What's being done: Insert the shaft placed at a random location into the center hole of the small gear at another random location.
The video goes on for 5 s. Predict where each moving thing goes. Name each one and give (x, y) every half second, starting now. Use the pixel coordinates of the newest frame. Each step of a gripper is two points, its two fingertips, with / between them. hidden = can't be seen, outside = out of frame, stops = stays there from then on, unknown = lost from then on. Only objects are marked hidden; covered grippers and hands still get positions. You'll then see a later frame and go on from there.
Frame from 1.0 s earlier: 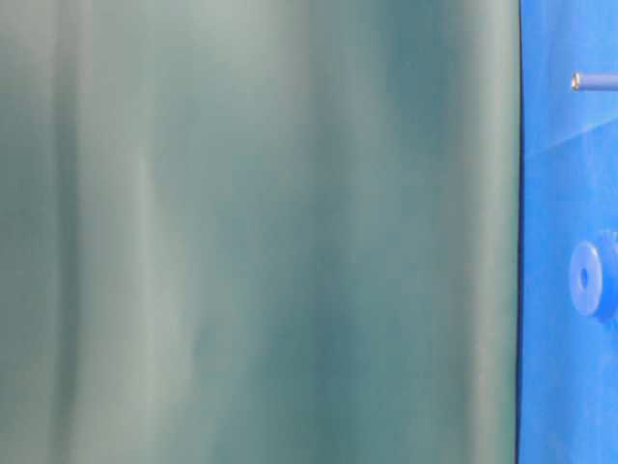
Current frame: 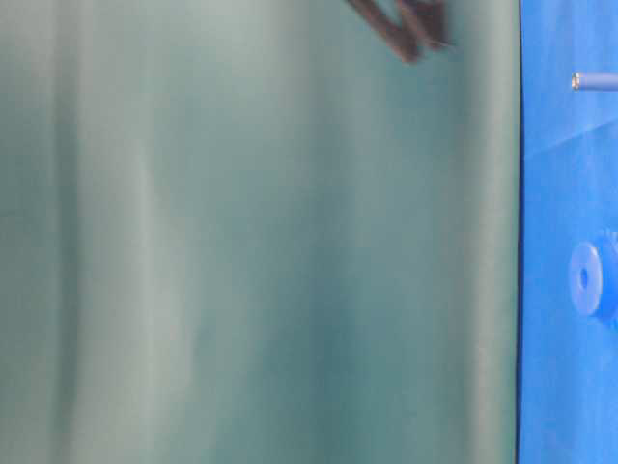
light blue cylindrical shaft: (604, 82) (604, 82) (604, 82) (603, 79) (531, 85) (504, 155) (500, 245) (513, 286) (546, 286) (542, 284) (514, 284)
black robot gripper: (440, 46)/(411, 60) (603, 97)/(560, 92) (602, 101)/(570, 98) (582, 96)/(571, 95) (503, 101)/(498, 100) (477, 171)/(472, 169) (474, 263)/(470, 259) (487, 305)/(483, 301) (521, 308)/(516, 304) (516, 305)/(511, 301) (489, 304)/(485, 300)

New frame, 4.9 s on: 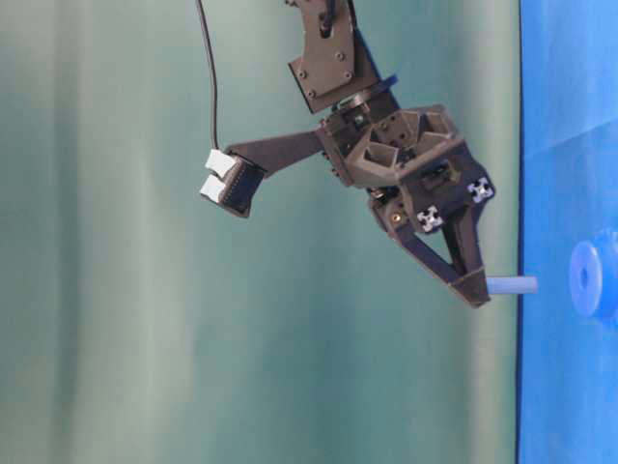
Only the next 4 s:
light blue cylindrical shaft: (506, 285) (547, 281) (573, 278) hidden hidden hidden (601, 279) stops
black robot gripper: (481, 304)/(477, 301) (521, 300)/(517, 296) (552, 297)/(548, 294) (566, 297)/(561, 293) (580, 296)/(575, 292) (589, 302)/(566, 288) (524, 310)/(497, 291) (456, 297)/(436, 279) (449, 236)/(425, 222)

